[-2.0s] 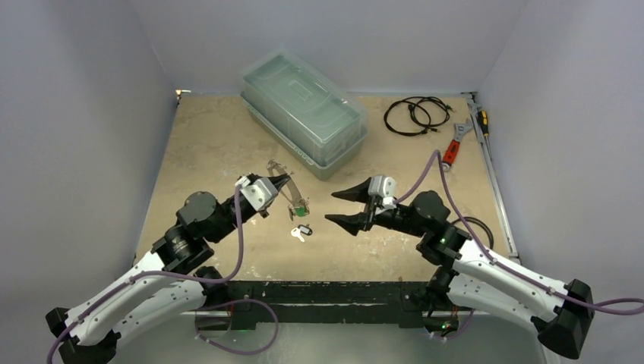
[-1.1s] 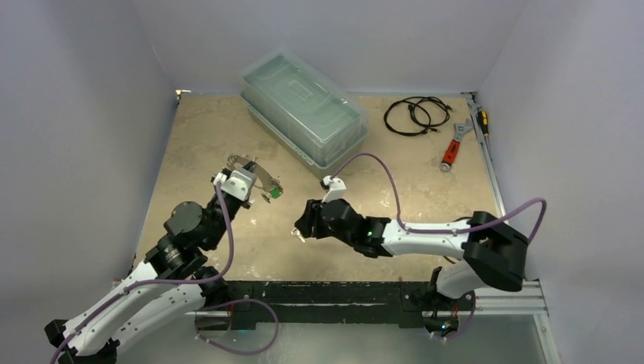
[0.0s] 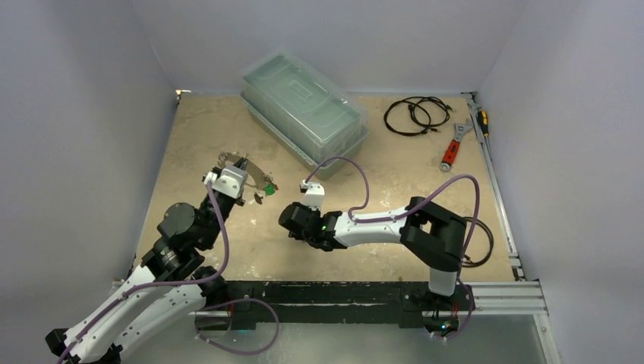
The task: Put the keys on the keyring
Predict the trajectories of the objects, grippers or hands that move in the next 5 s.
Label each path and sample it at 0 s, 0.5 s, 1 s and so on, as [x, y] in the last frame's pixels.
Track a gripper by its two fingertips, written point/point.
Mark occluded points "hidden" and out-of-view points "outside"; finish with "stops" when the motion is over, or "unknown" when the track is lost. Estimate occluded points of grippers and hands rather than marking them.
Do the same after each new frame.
robot's right gripper: [292, 225]/[300, 225] [290, 225]/[297, 225] [292, 225]/[295, 225] [293, 225]/[293, 225] [301, 233]/[301, 233] [303, 244]/[309, 241] [302, 244]/[310, 238] [296, 243]/[306, 236] [296, 240]/[304, 236] [303, 240]/[307, 238] [309, 242]/[313, 240]

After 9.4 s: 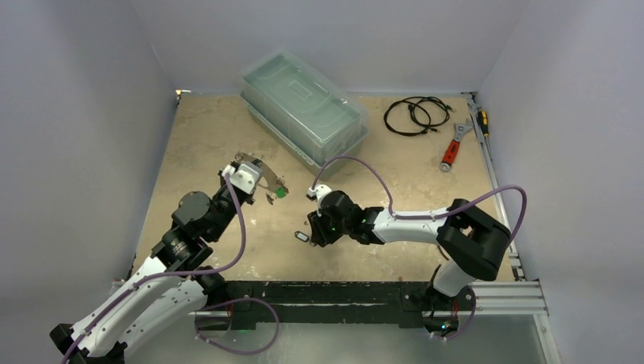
large metal keyring with green tag: [262, 173] [262, 173] [262, 173] [262, 173] [262, 173] [262, 173] [262, 173] [262, 173] [268, 177] [286, 188] [305, 202]
silver key with black tag: [304, 237] [304, 237] [304, 237] [304, 237] [305, 236] [306, 236] [308, 231] [311, 222] [315, 212] [320, 203] [323, 202]
robot's left gripper: [259, 159]/[260, 160] [259, 159]/[260, 160] [259, 159]/[260, 160] [259, 159]/[260, 160] [259, 159]/[260, 160] [259, 159]/[260, 160] [259, 159]/[260, 160] [259, 159]/[260, 160] [264, 161]/[266, 162] [285, 173]/[286, 174] [303, 189]/[303, 191]
robot's right gripper: [312, 239]/[318, 234] [307, 240]/[313, 236] [309, 242]/[314, 238] [310, 241]/[312, 240] [310, 241]/[311, 239] [310, 239]/[310, 239] [312, 232]/[312, 232] [314, 219]/[314, 219] [318, 211]/[318, 211] [326, 197]/[326, 197] [327, 199]/[327, 199]

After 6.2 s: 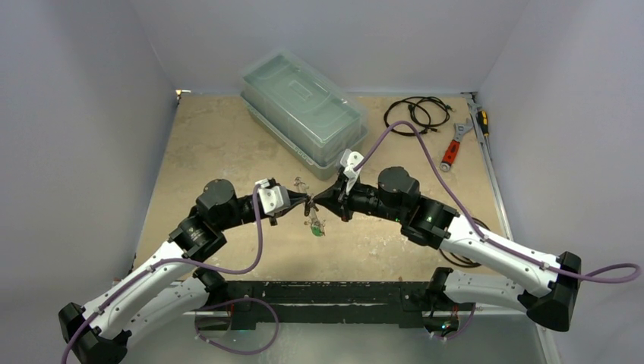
large metal keyring with green tag: [309, 207] [309, 206] [308, 206] [308, 206] [309, 207] [309, 209] [313, 214] stops
robot's left gripper: [308, 195]/[308, 197] [308, 195]/[308, 197] [308, 195]/[308, 197] [308, 196]/[308, 197] [308, 196]/[308, 197] [307, 196]/[308, 198] [310, 204]/[311, 205] [313, 208]/[313, 210] [313, 208]/[313, 210] [313, 209]/[313, 211] [313, 202]/[314, 215]
robot's right gripper: [314, 198]/[314, 198] [315, 196]/[315, 196] [316, 196]/[316, 196] [317, 196]/[317, 196] [315, 201]/[321, 189] [321, 212]/[330, 190] [319, 211]/[323, 198] [318, 213]/[319, 204] [315, 212]/[316, 208] stops

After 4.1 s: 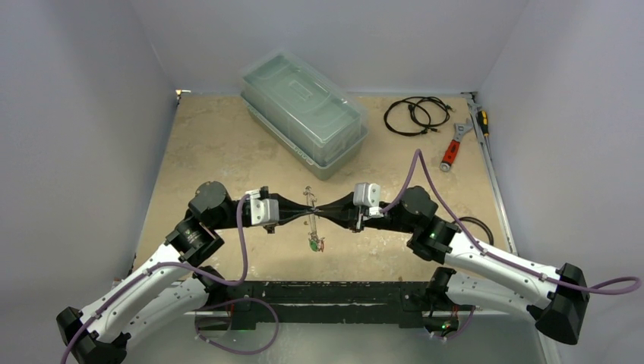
large metal keyring with green tag: [313, 219] [314, 218] [316, 217] [318, 219] [321, 220] [321, 223] [320, 227] [319, 231] stops
silver key with black tag: [314, 216] [316, 215] [318, 214] [321, 217] [323, 220] [324, 223] [324, 227] stops
robot's left gripper: [313, 208]/[313, 210] [313, 209]/[313, 211] [311, 197]/[313, 216] [309, 197]/[311, 212] [310, 198]/[312, 209] [316, 205]/[316, 220] [321, 214]/[320, 222] [322, 220]/[321, 222] stops
robot's right gripper: [315, 211]/[315, 208] [315, 211]/[315, 211] [317, 208]/[317, 208] [316, 193]/[316, 193] [325, 204]/[325, 204] [324, 214]/[324, 214] [322, 219]/[322, 219] [322, 220]/[322, 220] [322, 220]/[323, 207] [327, 219]/[330, 206] [322, 231]/[325, 212]

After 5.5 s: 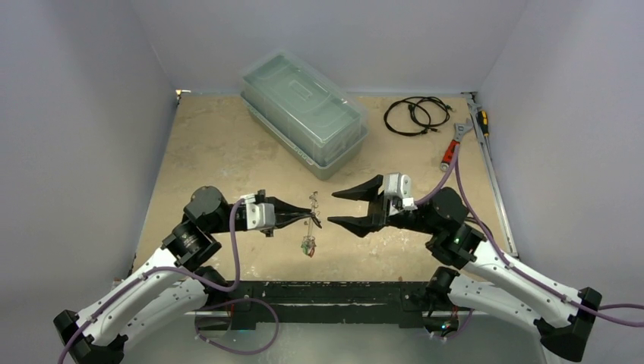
robot's right gripper: [328, 217]/[332, 195] [333, 220]/[332, 203] [326, 221]/[325, 207] [323, 220]/[322, 210] [321, 217]/[321, 216] [324, 217]/[324, 217] [324, 217]/[324, 217] [324, 221]/[323, 211] [323, 221]/[322, 207] [318, 223]/[316, 212] [315, 218]/[314, 217]

